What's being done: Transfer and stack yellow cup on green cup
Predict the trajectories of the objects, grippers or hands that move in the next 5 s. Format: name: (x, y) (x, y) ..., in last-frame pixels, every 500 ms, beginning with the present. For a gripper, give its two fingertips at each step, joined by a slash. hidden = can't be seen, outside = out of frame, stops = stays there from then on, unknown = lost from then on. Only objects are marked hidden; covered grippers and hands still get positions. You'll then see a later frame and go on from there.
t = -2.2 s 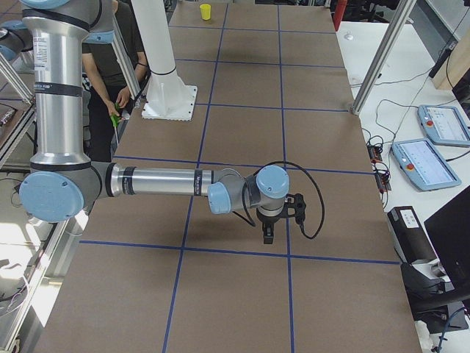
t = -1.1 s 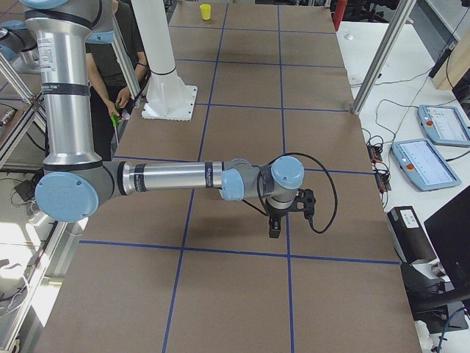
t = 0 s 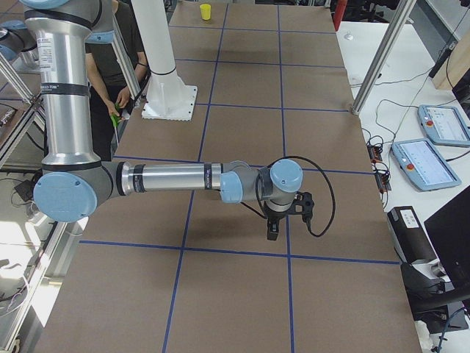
robot's left gripper: outside/(265, 2) outside/(264, 1) outside/(263, 1) outside/(263, 1) (251, 5)/(260, 10) (243, 6)/(254, 10) (229, 3)/(240, 7) (218, 6)/(229, 8) (211, 15)/(222, 14) (205, 18)/(216, 16) (203, 14)/(214, 13)
robot's right gripper: (271, 211)/(270, 235) (269, 214)/(268, 238) (268, 215)/(267, 239) (267, 213)/(267, 237) (265, 210)/(266, 233) (264, 212)/(265, 235) (263, 213)/(265, 235) stops

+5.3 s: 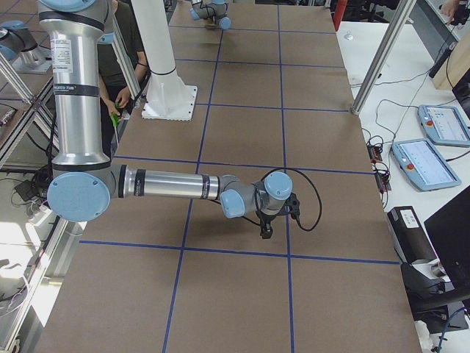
yellow cup: hidden hidden hidden hidden hidden hidden hidden hidden (279, 23) (284, 36) (293, 60)
robot's left gripper: (203, 14)/(214, 12) (200, 13)/(211, 11) (199, 12)/(210, 11) (199, 12)/(209, 11) (199, 8)/(207, 7) outside outside (239, 4)/(247, 7) (265, 14)/(271, 19) (292, 36)/(297, 41) (297, 58)/(299, 64)
robot's right gripper: (259, 212)/(263, 233) (259, 210)/(262, 232) (258, 210)/(262, 231) (258, 210)/(262, 231) (259, 208)/(262, 229) (260, 205)/(264, 226) (264, 200)/(268, 221) (270, 192)/(274, 213) (277, 185)/(282, 205) (289, 173)/(294, 193) (296, 151)/(301, 170)

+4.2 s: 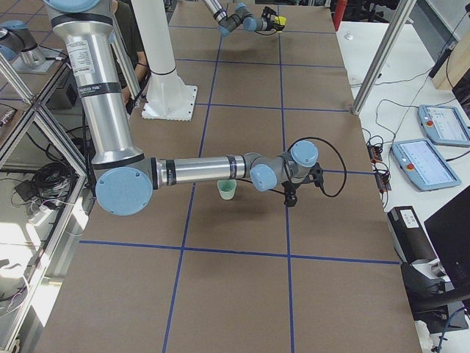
yellow cup: (279, 23) (288, 46) (294, 68) (283, 80) (275, 89) hidden hidden hidden hidden hidden hidden
robot's left gripper: (276, 24)/(282, 28) (300, 43)/(303, 48) (294, 69)/(295, 75) (285, 87)/(280, 93) (276, 94)/(267, 98) (270, 96)/(260, 100) (263, 98)/(252, 101) (258, 100)/(248, 103) (254, 102)/(243, 104) stops
robot's right gripper: (282, 182)/(286, 202) (292, 165)/(297, 184) (298, 144)/(302, 162) (297, 127)/(301, 145) (288, 111)/(291, 129) (274, 101)/(277, 118) (264, 97)/(268, 114) (259, 96)/(263, 113) (255, 98)/(259, 114) (253, 99)/(256, 114) (249, 99)/(253, 113)

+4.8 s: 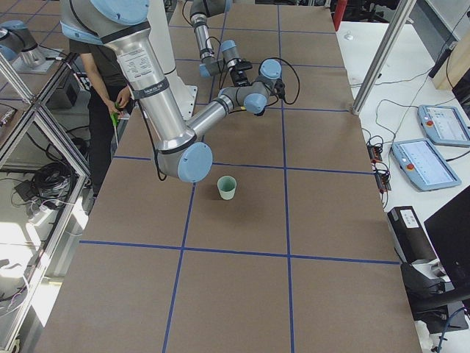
yellow cup: hidden hidden hidden hidden hidden (270, 143) (248, 159) (239, 167) (235, 172) (232, 176) (231, 177)
robot's left gripper: (253, 102)/(242, 105) (253, 102)/(241, 105) (252, 100)/(239, 103) (250, 98)/(234, 101) (250, 98)/(234, 101) (265, 92)/(253, 99) (286, 88)/(279, 95) (293, 83)/(288, 91) stops
robot's right gripper: (251, 99)/(254, 113) (249, 100)/(251, 111) (249, 104)/(250, 106) (250, 105)/(250, 106) (259, 113)/(259, 114) (269, 141)/(269, 142) (245, 165)/(245, 165) (231, 176)/(231, 177) (229, 179)/(229, 180) stops

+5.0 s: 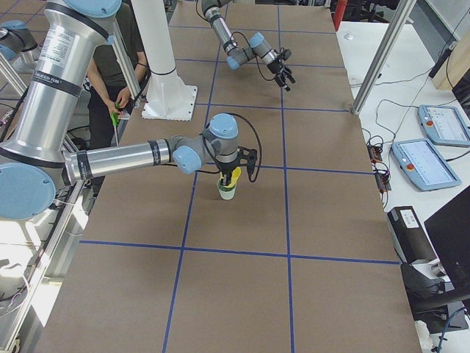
robot's left gripper: (293, 83)/(288, 90) (293, 83)/(288, 90) (294, 81)/(290, 88) (310, 58)/(309, 68) (318, 29)/(316, 41) (310, 2)/(308, 9) (284, 1)/(282, 5) outside/(274, 4) stops
robot's right gripper: (229, 181)/(229, 182) (229, 182)/(229, 184) (234, 172)/(231, 190) (256, 172)/(253, 192) (285, 174)/(282, 194) (300, 177)/(299, 199) (302, 184)/(301, 206) (299, 188)/(299, 211) (296, 192)/(298, 215) (294, 193)/(297, 215) (289, 195)/(291, 217)

